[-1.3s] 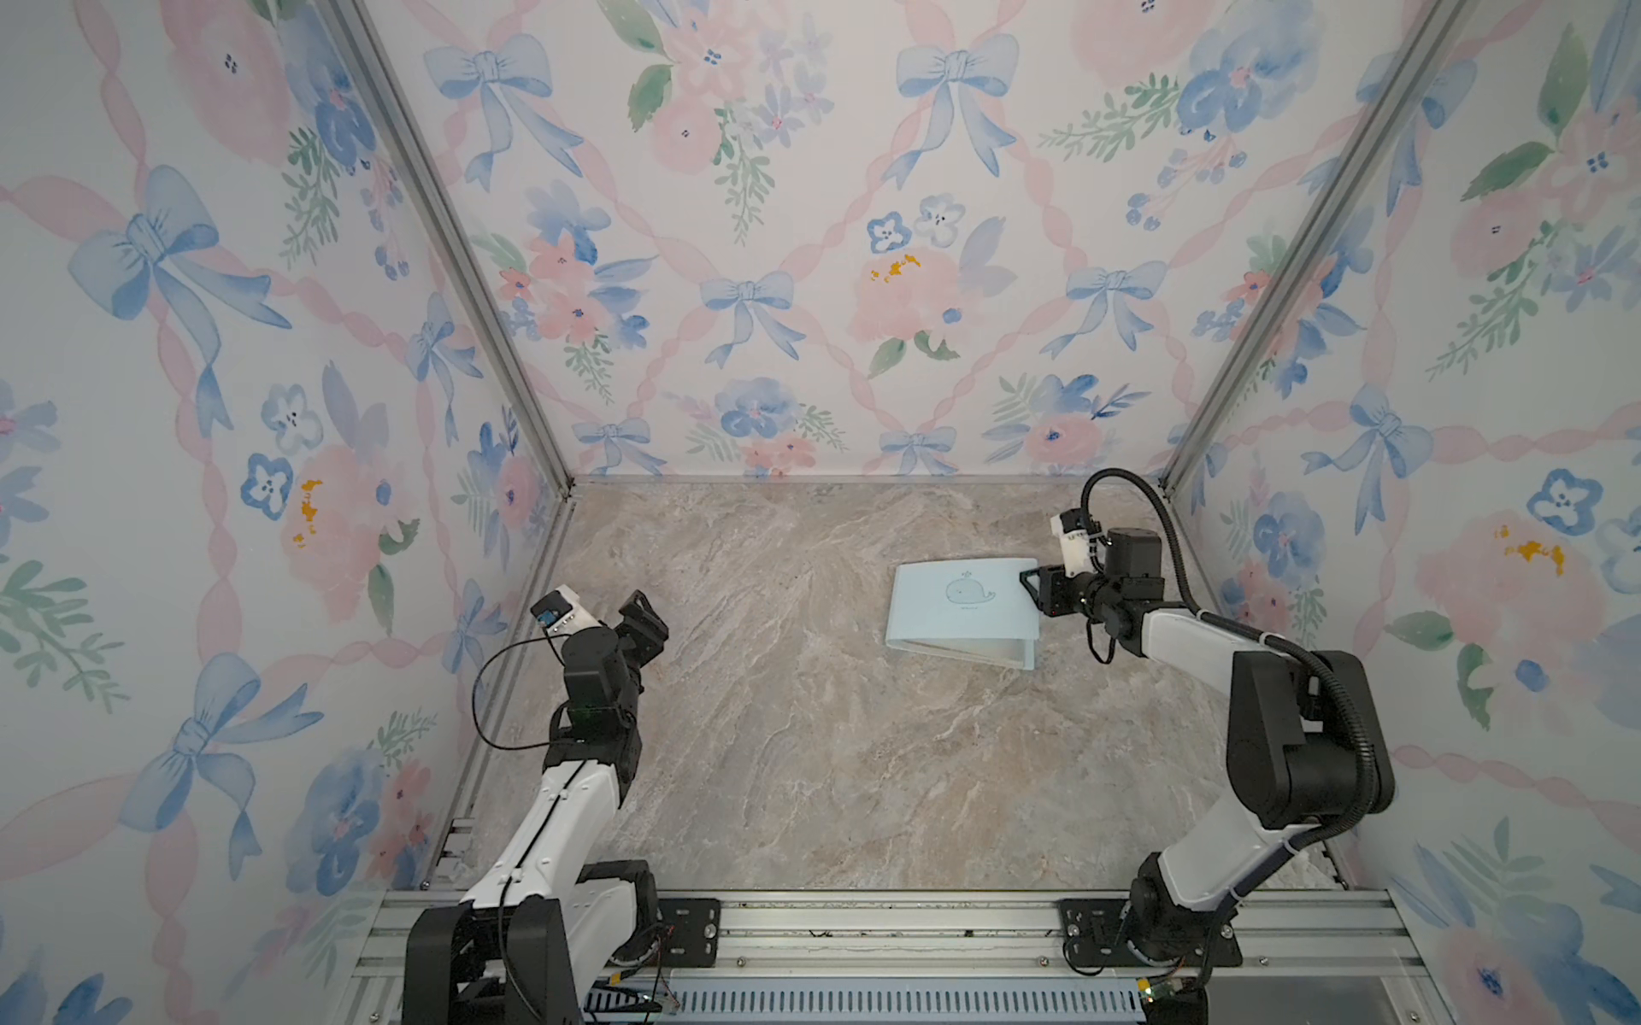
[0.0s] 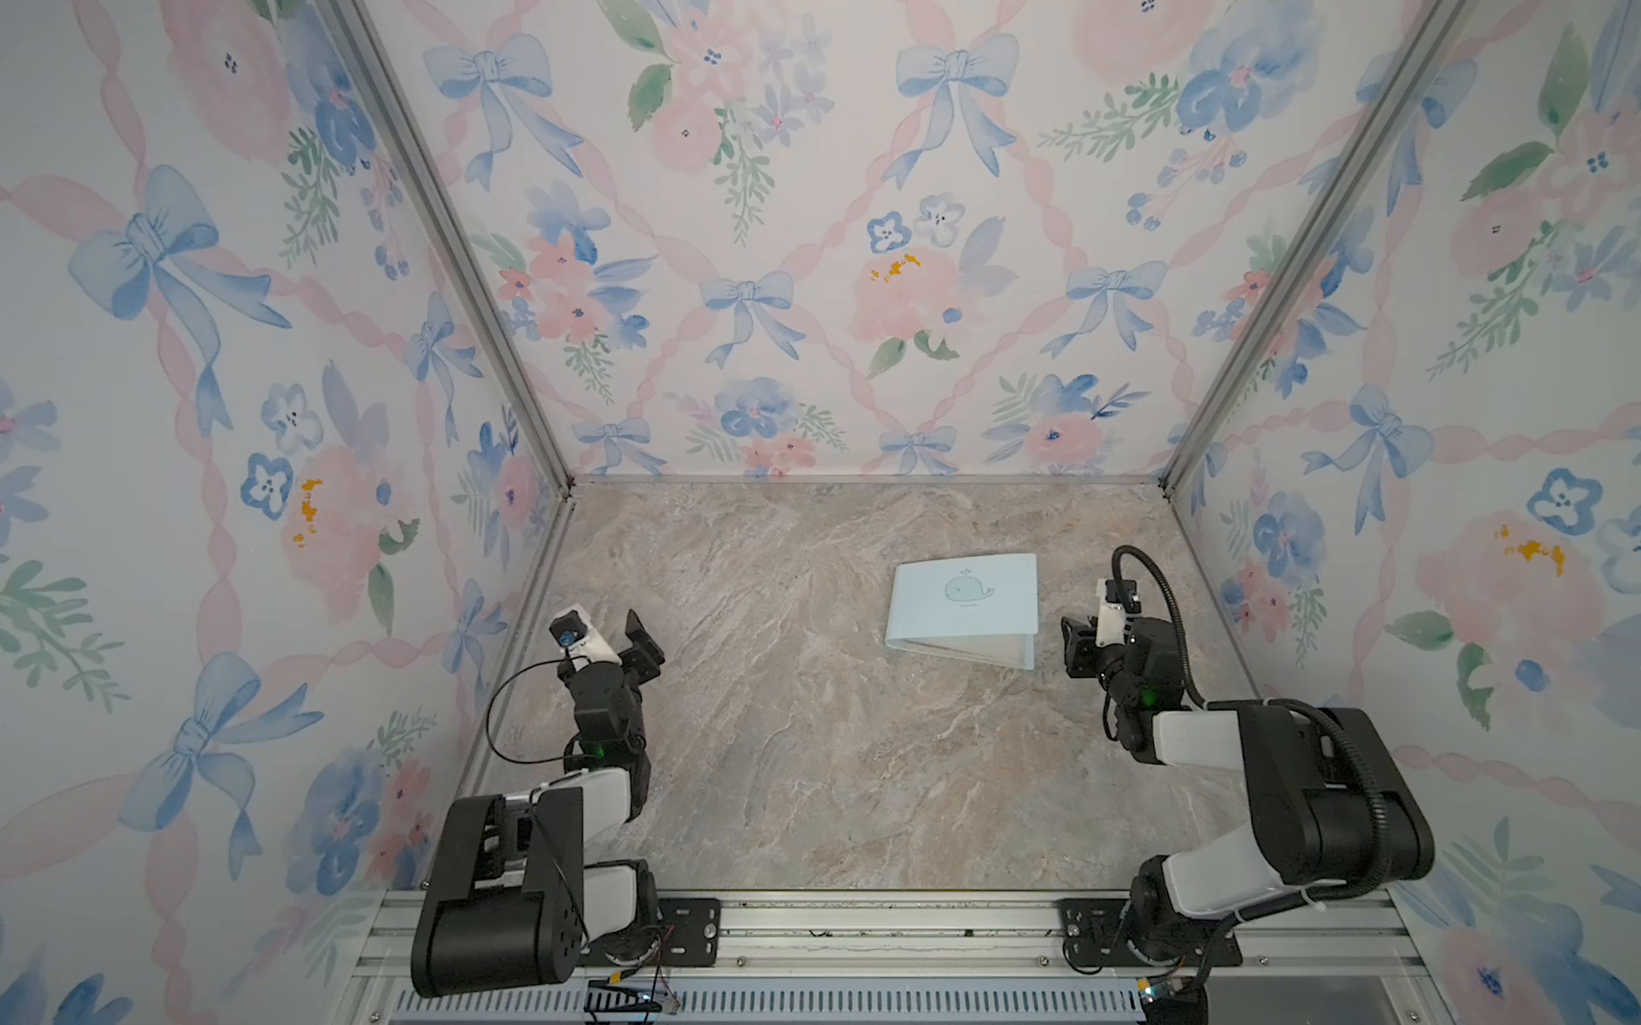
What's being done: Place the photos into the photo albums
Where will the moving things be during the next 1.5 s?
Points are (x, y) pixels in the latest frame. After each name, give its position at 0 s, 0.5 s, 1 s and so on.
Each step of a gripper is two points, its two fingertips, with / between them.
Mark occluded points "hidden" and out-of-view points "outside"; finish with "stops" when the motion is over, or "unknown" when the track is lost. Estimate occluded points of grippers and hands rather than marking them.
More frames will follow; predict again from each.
robot's left gripper: (588, 634)/(634, 613) (625, 622)/(684, 614) (640, 615)/(704, 614) (638, 616)/(702, 614)

